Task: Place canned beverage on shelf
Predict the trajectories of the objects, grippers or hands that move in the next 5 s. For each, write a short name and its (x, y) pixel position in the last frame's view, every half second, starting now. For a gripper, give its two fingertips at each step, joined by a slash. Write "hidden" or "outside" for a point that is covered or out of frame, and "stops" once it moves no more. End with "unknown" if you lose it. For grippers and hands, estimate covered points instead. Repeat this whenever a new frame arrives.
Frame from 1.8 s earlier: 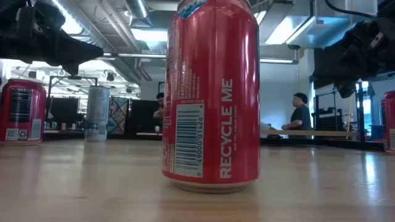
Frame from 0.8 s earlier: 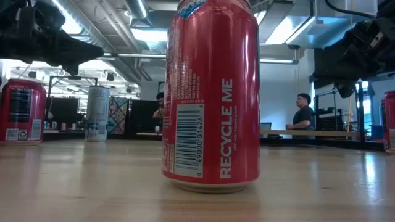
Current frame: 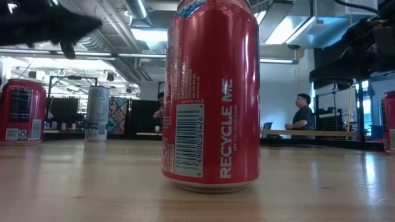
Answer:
robot's left gripper: (102, 20)/(102, 18) (90, 12)/(90, 10) (110, 5)/(111, 4) (135, 13)/(138, 11) (153, 39)/(161, 32) (174, 57)/(181, 50) (190, 84)/(196, 77) (196, 99)/(202, 94) (194, 108)/(200, 105) (189, 91)/(193, 88) (186, 38)/(188, 30)
robot's right gripper: (311, 75)/(311, 75) (307, 66)/(307, 66) (309, 41)/(309, 41) (312, 42)/(312, 42) (312, 43)/(312, 43) (312, 45)/(312, 45) (312, 48)/(312, 48) (312, 48)/(312, 48) (312, 49)/(312, 49) (310, 45)/(310, 45) (291, 21)/(291, 21)

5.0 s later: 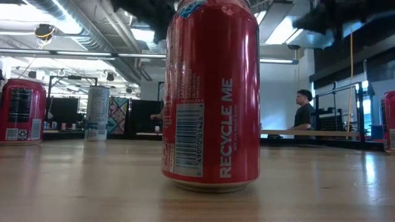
silver beverage can: (176, 44) hidden hidden hidden hidden hidden hidden hidden (248, 38) hidden hidden
robot's left gripper: (186, 38)/(188, 30) (200, 6)/outside outside outside outside outside outside (231, 2)/outside (223, 12)/outside (222, 10)/outside (225, 12)/outside
robot's right gripper: (291, 21)/(291, 21) (286, 12)/(286, 13) outside/(272, 10) outside/(249, 17) (247, 2)/(246, 21) (245, 2)/(246, 24) (241, 8)/(241, 32) (238, 13)/(237, 33) (241, 31)/(245, 38) (240, 30)/(247, 34) (230, 23)/(236, 29)

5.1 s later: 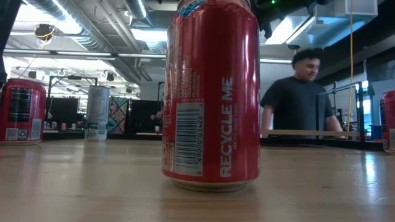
robot's left gripper: (225, 10)/outside (225, 9)/outside (231, 0)/outside outside outside outside outside (228, 5)/outside (233, 9)/outside (231, 24)/(234, 14) (237, 11)/outside
robot's right gripper: (227, 23)/(233, 30) (221, 22)/(227, 29) outside/(242, 18) outside/(231, 16) outside/(220, 11) (229, 8)/(230, 20) (232, 15)/(237, 23) (223, 18)/(227, 26) (222, 14)/(229, 27) (250, 17)/(257, 28) (242, 5)/(243, 20)

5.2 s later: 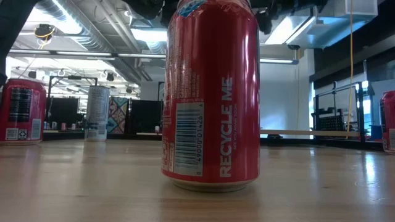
robot's left gripper: (239, 4)/outside (240, 3)/outside (233, 8)/outside (203, 30)/(205, 14) (199, 29)/(198, 11) (203, 27)/(204, 9) (203, 28)/(205, 11) (203, 28)/(205, 10) (204, 27)/(205, 10) (214, 20)/(218, 5) (229, 25)/(235, 10)
robot's right gripper: (237, 6)/(238, 23) (229, 4)/(228, 19) (228, 6)/(229, 16) (229, 29)/(231, 36) (222, 56)/(224, 62) (221, 74)/(223, 79) (217, 88)/(219, 92) (217, 92)/(219, 95) (225, 69)/(227, 74) (238, 35)/(239, 43) (232, 29)/(233, 38)

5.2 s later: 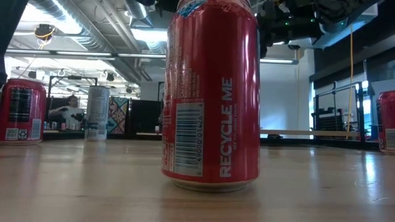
robot's left gripper: (235, 27)/(241, 13) (237, 37)/(243, 24) (239, 35)/(243, 26) (234, 39)/(238, 31) (241, 30)/(243, 21) (241, 31)/(244, 23) (241, 26)/(244, 18) (241, 28)/(243, 19) (235, 30)/(240, 16) (205, 24)/(207, 8) (190, 26)/(188, 9)
robot's right gripper: (232, 32)/(232, 40) (231, 30)/(232, 39) (232, 31)/(232, 39) (235, 30)/(236, 44) (240, 8)/(242, 24) (236, 9)/(235, 25) (236, 9)/(235, 29) (233, 8)/(233, 24) (233, 11)/(232, 21) (232, 21)/(233, 30) (226, 36)/(228, 44)

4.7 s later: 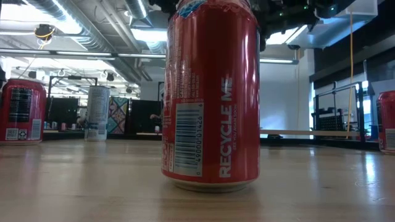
robot's left gripper: (199, 24)/(199, 8) (181, 30)/(180, 14) (170, 36)/(173, 22) (171, 34)/(174, 20) (171, 35)/(174, 20) (171, 35)/(174, 21) (171, 35)/(174, 21) (171, 35)/(174, 21) (171, 35)/(174, 21) (171, 35)/(174, 20) (177, 25)/(176, 10)
robot's right gripper: (229, 29)/(231, 38) (227, 37)/(229, 45) (222, 57)/(224, 64) (219, 74)/(221, 79) (216, 78)/(218, 83) (219, 86)/(220, 91) (218, 89)/(220, 93) (214, 89)/(217, 93) (214, 88)/(220, 94) (225, 63)/(230, 71) (249, 35)/(254, 48)

